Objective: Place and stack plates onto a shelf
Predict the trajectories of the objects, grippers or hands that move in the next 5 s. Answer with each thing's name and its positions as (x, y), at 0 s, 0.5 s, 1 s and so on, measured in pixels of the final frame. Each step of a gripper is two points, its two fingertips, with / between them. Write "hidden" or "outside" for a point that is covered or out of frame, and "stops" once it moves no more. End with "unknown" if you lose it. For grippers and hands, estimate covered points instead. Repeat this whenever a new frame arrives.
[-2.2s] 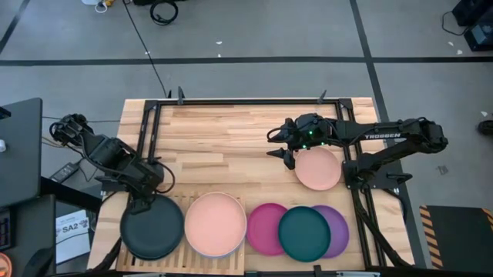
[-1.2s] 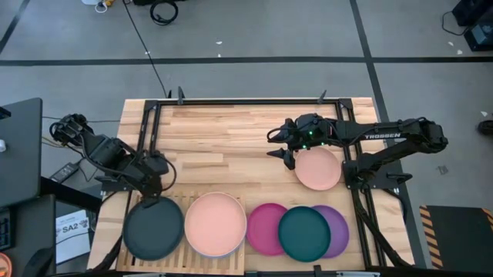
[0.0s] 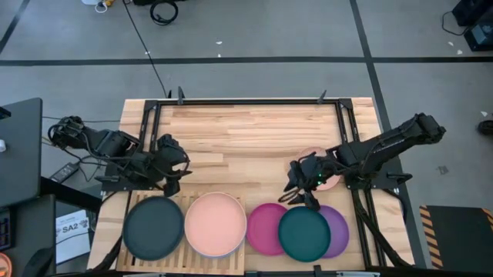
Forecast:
teal plate: (304, 234) (304, 234) (304, 234) (304, 234) (304, 233) (301, 234) (299, 234) (294, 226) (282, 188) (265, 149) (244, 121)
robot's left gripper: (190, 162)/(192, 172) (190, 162)/(192, 172) (190, 162)/(192, 172) (190, 162)/(192, 172) (190, 162)/(192, 172) (190, 162)/(192, 172) (190, 162)/(192, 172) (190, 162)/(192, 172) (190, 162)/(192, 172) (190, 155)/(193, 166) (189, 129)/(196, 138)
robot's right gripper: (289, 204)/(285, 192) (289, 214)/(286, 202) (290, 213)/(288, 201) (294, 212)/(292, 203) (293, 211)/(292, 206) (293, 209)/(293, 208) (293, 209)/(293, 208) (290, 203)/(290, 202) (286, 164)/(286, 163) (279, 120)/(279, 119) (265, 99)/(266, 99)

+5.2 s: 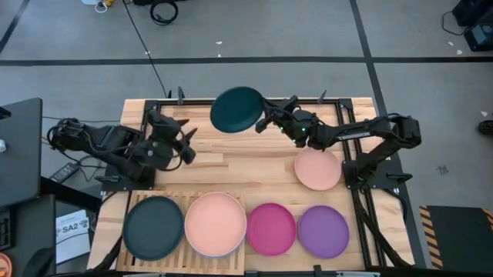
teal plate: (236, 109) (233, 105) (233, 105) (233, 104) (233, 103) (233, 104) (233, 106) (233, 107) (235, 112) (242, 131) (241, 158)
robot's left gripper: (189, 120)/(197, 128) (191, 105)/(199, 111) (208, 104)/(216, 111) (206, 99)/(213, 103) (209, 100)/(210, 100) (208, 100)/(209, 100) (210, 102)/(211, 102) (210, 102)/(211, 103) (209, 102)/(210, 103) (220, 119)/(220, 120) (228, 142)/(229, 143)
robot's right gripper: (261, 98)/(261, 98) (258, 96)/(259, 95) (258, 96)/(258, 95) (258, 96)/(258, 96) (257, 97)/(258, 96) (255, 98)/(257, 97) (249, 103)/(256, 98) (249, 110)/(257, 102) (264, 119)/(272, 110) (284, 128)/(291, 119) (283, 135)/(289, 126)

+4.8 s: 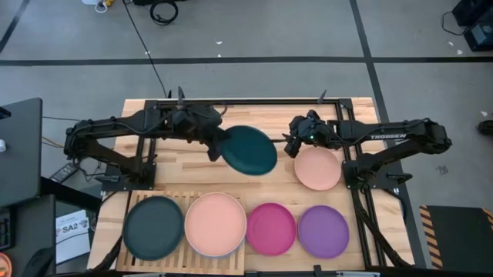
teal plate: (248, 150) (230, 170) (183, 212) (159, 234) (155, 232) (153, 229) stops
robot's left gripper: (229, 134)/(229, 135) (214, 152)/(214, 153) (173, 186)/(173, 186) (156, 206)/(156, 207) (147, 205)/(147, 206) (138, 202)/(138, 203) (140, 201)/(140, 202) (142, 196)/(143, 202) stops

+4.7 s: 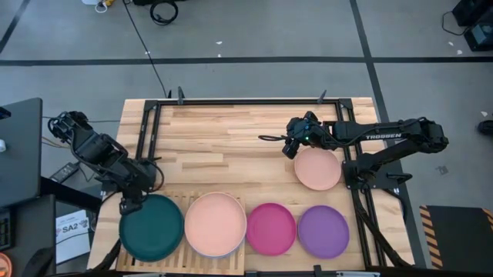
light pink plate: (317, 168) (317, 168) (317, 168) (317, 168) (317, 168) (317, 168) (318, 169) (318, 163) (315, 158) (295, 143) (263, 141)
robot's left gripper: (139, 197)/(140, 205) (148, 188)/(150, 196) (167, 160)/(170, 168) (182, 149)/(184, 158) (185, 144)/(187, 153) stops
robot's right gripper: (282, 136)/(288, 127) (282, 137)/(288, 128) (280, 146)/(286, 138) (290, 157)/(297, 151) (291, 163)/(298, 156) (294, 171)/(302, 165) (295, 174)/(302, 168) (299, 174)/(301, 173) (299, 173)/(300, 172) (285, 160)/(286, 160) (260, 153)/(260, 152)

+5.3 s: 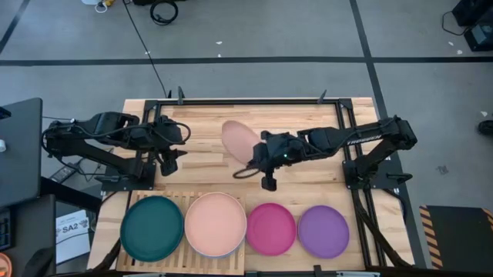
light pink plate: (243, 143) (232, 168) (228, 195) (226, 216) (223, 224) (220, 223) (217, 222) stops
robot's right gripper: (247, 166)/(247, 165) (245, 192)/(245, 192) (253, 220)/(253, 219) (258, 232)/(258, 232) (251, 240)/(251, 240) (246, 235)/(245, 234) (245, 232)/(243, 231) (245, 232)/(240, 226) (245, 232)/(237, 222) (248, 227)/(241, 216) (271, 218)/(266, 207)

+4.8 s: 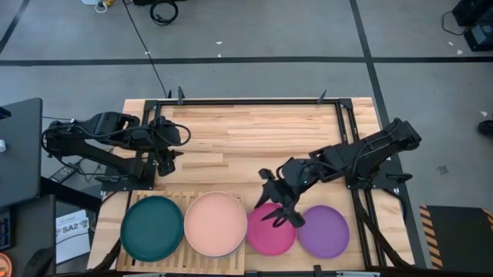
robot's right gripper: (262, 221)/(256, 210) (280, 216)/(275, 206) (279, 218)/(275, 208) (283, 217)/(281, 208) (285, 210)/(285, 201) (284, 210)/(286, 202) (285, 210)/(286, 203) (282, 208)/(283, 201) (282, 208)/(284, 201) (280, 208)/(282, 201) (278, 211)/(279, 205)

